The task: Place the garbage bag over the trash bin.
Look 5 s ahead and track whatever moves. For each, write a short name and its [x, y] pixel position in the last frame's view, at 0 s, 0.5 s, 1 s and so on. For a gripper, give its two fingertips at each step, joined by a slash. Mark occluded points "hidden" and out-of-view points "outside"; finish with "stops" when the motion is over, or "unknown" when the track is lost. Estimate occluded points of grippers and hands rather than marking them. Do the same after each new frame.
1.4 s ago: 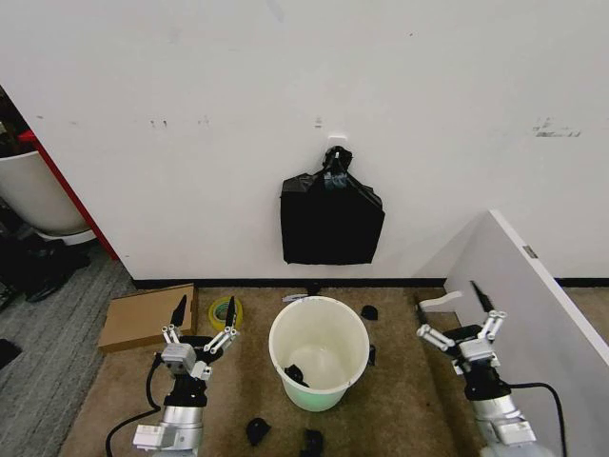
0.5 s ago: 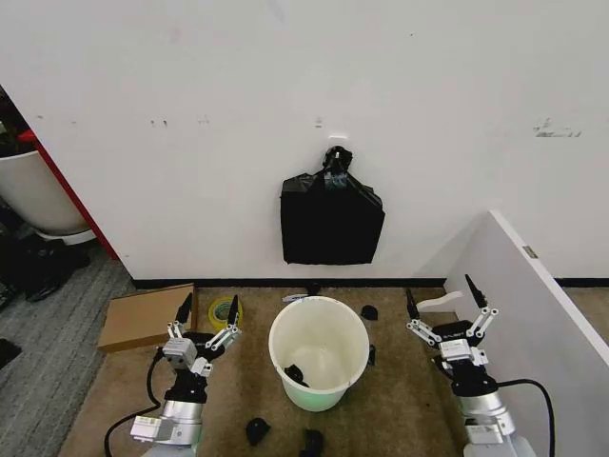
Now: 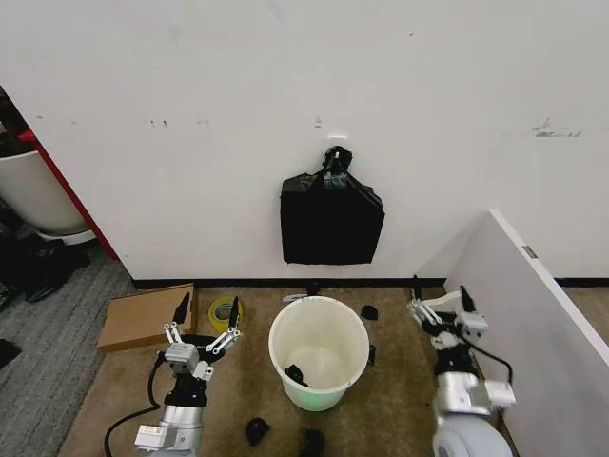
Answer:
black garbage bag: [332, 213] [332, 213] [332, 213] [332, 214] [332, 216] [332, 217] [335, 227] [340, 234] [340, 235] [342, 229] [342, 225]
robot's left gripper: [189, 295]/[234, 298] [172, 305]/[219, 305] [162, 305]/[208, 299] [162, 310]/[207, 304] [161, 311]/[205, 304] [159, 306]/[203, 299] [155, 300]/[199, 291] [156, 291]/[198, 282] [157, 292]/[199, 284] stops
robot's right gripper: [458, 285]/[418, 277] [378, 222]/[368, 201] [349, 192]/[340, 171] [341, 180]/[337, 173] [339, 187]/[339, 186] [329, 249]/[329, 249] [331, 296]/[331, 296] [329, 321]/[329, 321] [340, 295]/[336, 297] [381, 274]/[356, 282] [379, 253]/[347, 267]

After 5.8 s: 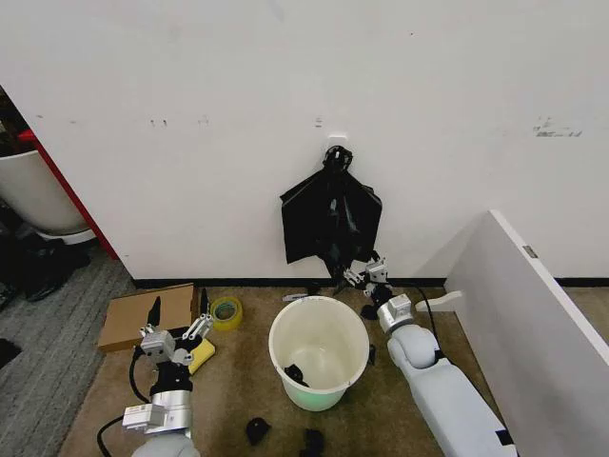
black garbage bag: [342, 225] [343, 225] [346, 229] [329, 227] [325, 227] [324, 227] [324, 227] [324, 229] [324, 231] [322, 252] [319, 286]
robot's left gripper: [160, 298]/[202, 289] [158, 297]/[200, 288] [175, 275]/[216, 276] [221, 249]/[251, 271] [271, 231]/[297, 257] [282, 221]/[301, 241] [297, 222]/[310, 243] [300, 229]/[315, 254] [299, 237]/[305, 245] [285, 255]/[285, 255] [257, 259]/[257, 259]
robot's right gripper: [366, 247]/[345, 255] [361, 245]/[355, 248] [361, 237]/[361, 237] [336, 237]/[336, 237] [335, 236]/[335, 236] [335, 236]/[335, 236] [336, 236]/[336, 236] [336, 237]/[336, 237] [339, 237]/[339, 237] [346, 283]/[346, 284] [357, 304]/[357, 304]

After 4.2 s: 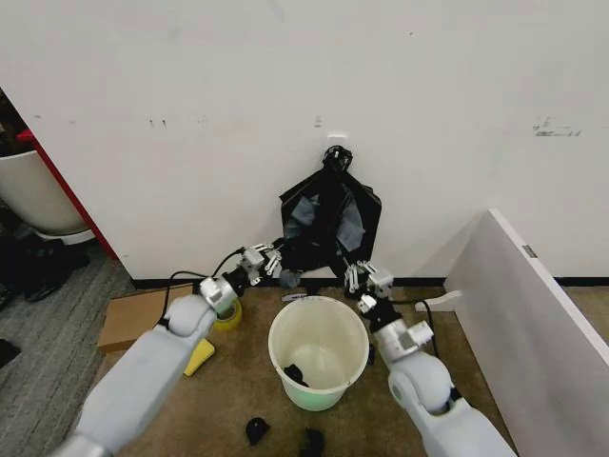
black garbage bag: [324, 231] [321, 265] [318, 300] [320, 313] [317, 311] [311, 317] [317, 325] [318, 340] [313, 350] [310, 352] [307, 354]
robot's left gripper: [290, 235]/[292, 237] [286, 271]/[286, 271] [257, 260]/[257, 260] [281, 276]/[281, 277] [276, 286]/[276, 286] [282, 285]/[282, 285] [285, 304]/[285, 304] [282, 337]/[283, 337] [261, 353]/[261, 353] [262, 375]/[262, 375] [256, 368]/[256, 368]
robot's right gripper: [343, 246]/[343, 246] [350, 297]/[350, 297] [362, 300]/[361, 300] [365, 290]/[365, 290] [340, 294]/[339, 294] [319, 302]/[319, 302] [345, 302]/[345, 302] [370, 362]/[370, 362] [366, 385]/[366, 385] [372, 405]/[371, 405] [369, 376]/[369, 376]

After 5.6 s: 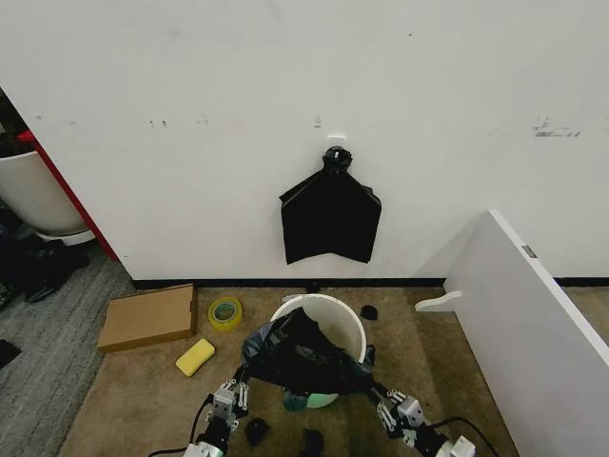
black garbage bag: [305, 357] [310, 357] [305, 357] [305, 357] [305, 357] [305, 357] [311, 354] [319, 351] [325, 350] stops
pale green trash bin: [317, 349] [317, 349] [317, 349] [317, 349] [317, 349] [317, 349] [327, 354] [340, 360] [348, 364] stops
robot's left gripper: [248, 361]/[251, 361] [241, 351]/[260, 364] [207, 338]/[232, 366] [194, 338]/[219, 369] [170, 328]/[202, 356] [170, 327]/[202, 354] [170, 323]/[203, 349] [181, 304]/[215, 323] [218, 304]/[252, 322] stops
robot's right gripper: [368, 382]/[365, 385] [376, 398]/[362, 423] [376, 368]/[355, 407] [377, 290]/[348, 299] [356, 300]/[329, 310] [349, 307]/[336, 312] [355, 315]/[354, 315] [376, 337]/[375, 336] [392, 364]/[391, 363] [399, 359]/[384, 351] [380, 341]/[347, 329]

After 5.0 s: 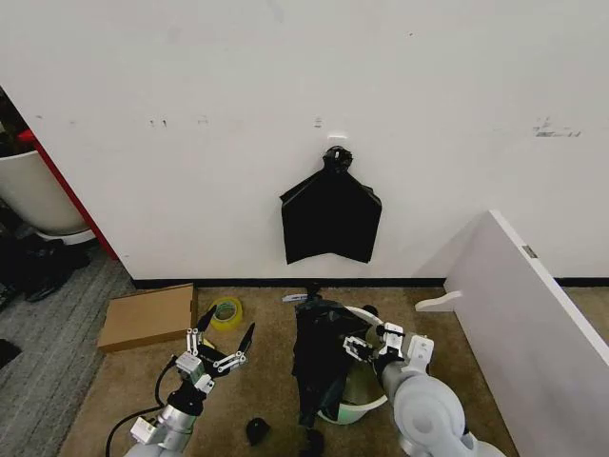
black garbage bag: [327, 353] [327, 353] [329, 353] [331, 352] [333, 351] [332, 352] [331, 352] [324, 354] [319, 350] [318, 332] [310, 307]
pale green trash bin: [350, 364] [350, 364] [350, 364] [349, 364] [349, 364] [349, 364] [347, 364] [342, 366] [337, 369] [326, 359] [307, 329]
robot's left gripper: [217, 307]/[252, 324] [218, 311]/[253, 327] [237, 308]/[267, 328] [265, 323]/[294, 330] [284, 333]/[315, 339] [288, 349]/[321, 354] [299, 345]/[326, 348] [304, 350]/[313, 351] [288, 341]/[288, 341] [292, 337]/[292, 337] [268, 302]/[268, 302]
robot's right gripper: [380, 341]/[347, 329] [376, 344]/[356, 337] [369, 336]/[366, 336] [376, 327]/[376, 327] [376, 324]/[376, 324] [373, 322]/[373, 322] [371, 323]/[371, 323] [372, 321]/[372, 321] [363, 306]/[363, 306] [379, 292]/[379, 292] [379, 301]/[379, 301]

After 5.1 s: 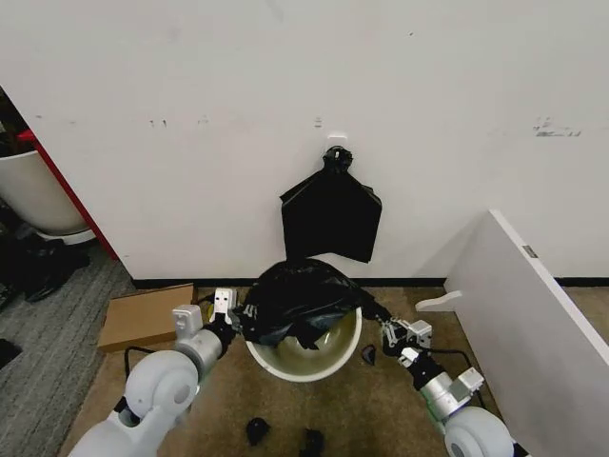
black garbage bag: [308, 302] [292, 280] [288, 266] [310, 279] [314, 282] [307, 279] [293, 274] [302, 274] [305, 286] [307, 296] [334, 309]
pale green trash bin: [304, 323] [292, 292] [288, 275] [310, 289] [314, 293] [306, 286] [291, 272] [301, 273] [305, 286] [307, 296] [334, 309]
robot's left gripper: [264, 298]/[264, 298] [249, 274]/[250, 274] [246, 263]/[246, 263] [257, 270]/[257, 270] [269, 275]/[270, 275] [263, 273]/[263, 273] [245, 260]/[245, 260] [253, 266]/[253, 266] [260, 278]/[261, 278] [262, 284]/[262, 284] [285, 289]/[285, 289]
robot's right gripper: [377, 302]/[377, 302] [355, 317]/[355, 317] [368, 302]/[362, 306] [357, 303]/[334, 302] [345, 314]/[327, 308] [335, 313]/[335, 313] [331, 346]/[331, 346] [346, 329]/[346, 329] [378, 323]/[370, 323] [381, 317]/[352, 316] [330, 327]/[320, 329]

